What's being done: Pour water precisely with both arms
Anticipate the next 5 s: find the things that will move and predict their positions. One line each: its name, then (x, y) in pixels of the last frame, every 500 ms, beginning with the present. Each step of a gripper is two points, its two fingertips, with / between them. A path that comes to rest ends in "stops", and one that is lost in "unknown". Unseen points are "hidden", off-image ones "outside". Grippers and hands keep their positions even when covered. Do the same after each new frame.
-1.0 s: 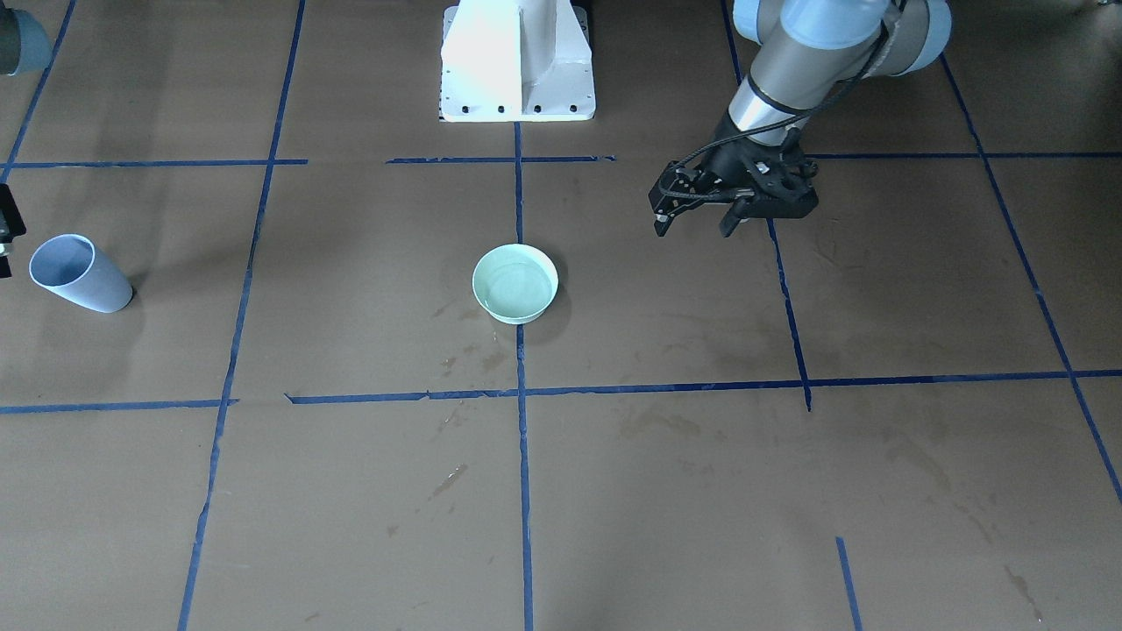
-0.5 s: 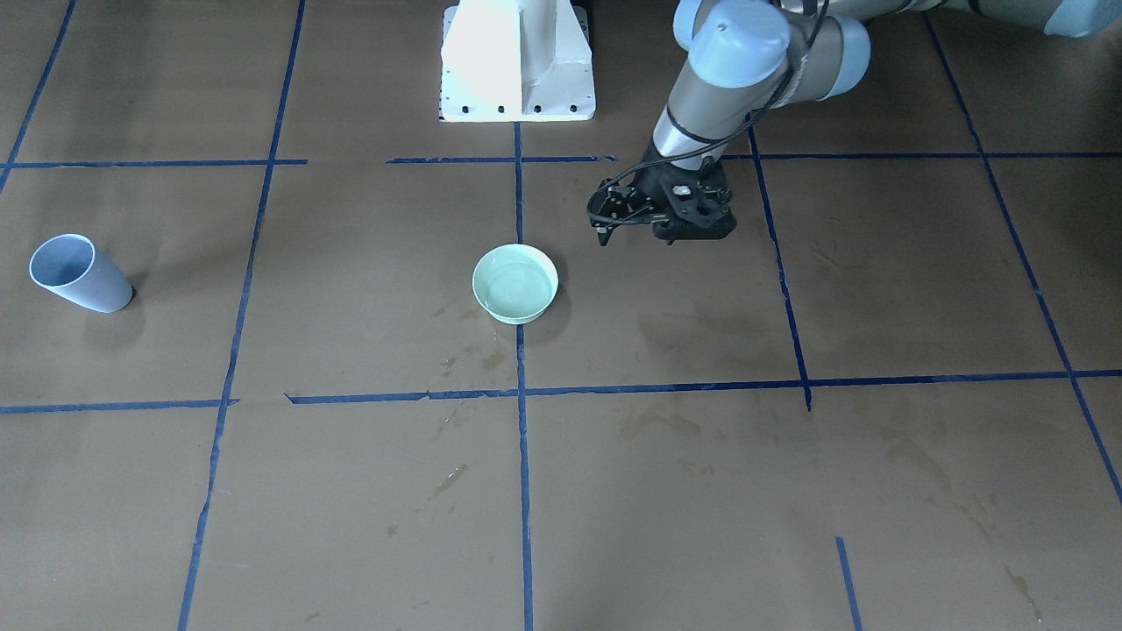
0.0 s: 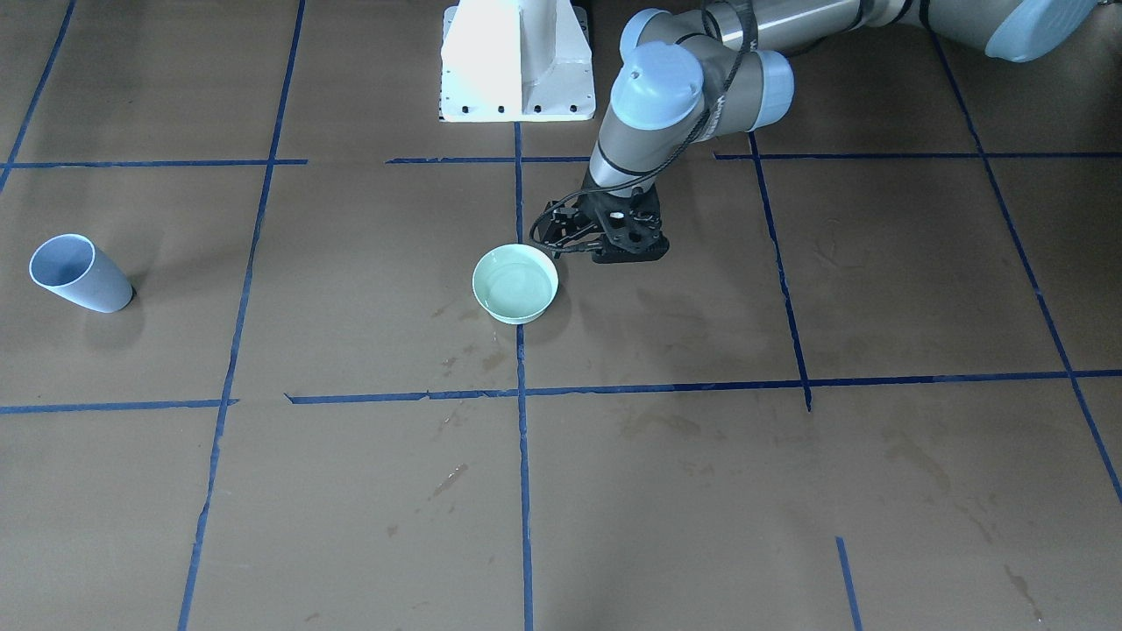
pale green bowl: (515, 284) (515, 284) (515, 284) (515, 284) (554, 281) (644, 282) (757, 282) (848, 276) (889, 270) (917, 267) (917, 268)
robot's left gripper: (617, 250)/(559, 253) (594, 264)/(542, 269) (577, 271)/(536, 276) (552, 275)/(550, 275) (585, 277)/(583, 277) (686, 279)/(685, 279) (805, 284)/(803, 284) (904, 278)/(903, 278) (942, 276)/(940, 276) (957, 273)/(953, 273) (1010, 279)/(961, 269)

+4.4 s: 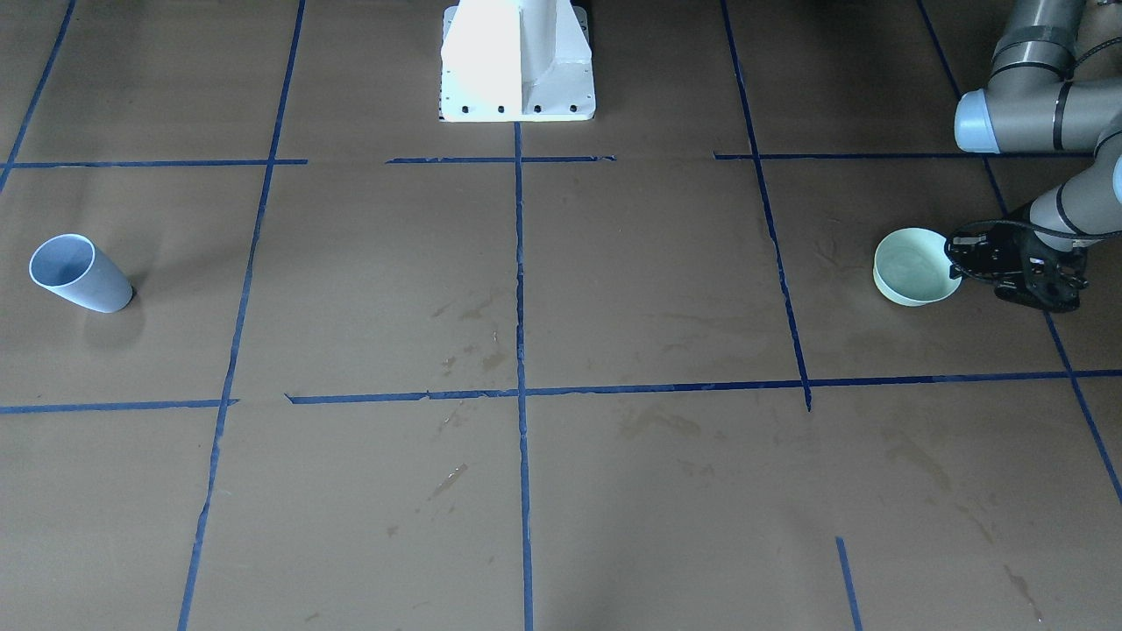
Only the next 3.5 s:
robot's left gripper: (954, 274)/(952, 273) (986, 277)/(951, 270) (1081, 278)/(1019, 269) outside/(1116, 250) outside outside outside/(1120, 199) outside/(1118, 198)

